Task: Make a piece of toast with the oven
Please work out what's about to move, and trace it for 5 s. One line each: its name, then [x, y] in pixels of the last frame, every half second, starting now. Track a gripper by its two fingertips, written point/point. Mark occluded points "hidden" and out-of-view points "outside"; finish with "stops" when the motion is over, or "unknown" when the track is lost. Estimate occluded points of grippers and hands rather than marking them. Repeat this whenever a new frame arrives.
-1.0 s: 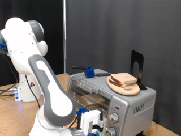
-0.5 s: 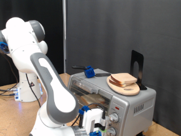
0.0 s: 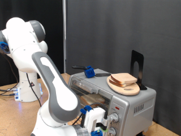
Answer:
gripper: outside/[110, 123] outside/[111, 123] outside/[111, 128] [110, 135]/[111, 133] [110, 135]/[110, 132] [110, 134]/[110, 131] [110, 133]/[110, 130] [110, 132]/[109, 130] [110, 133]/[109, 130] outside/[102, 121] outside/[87, 118]

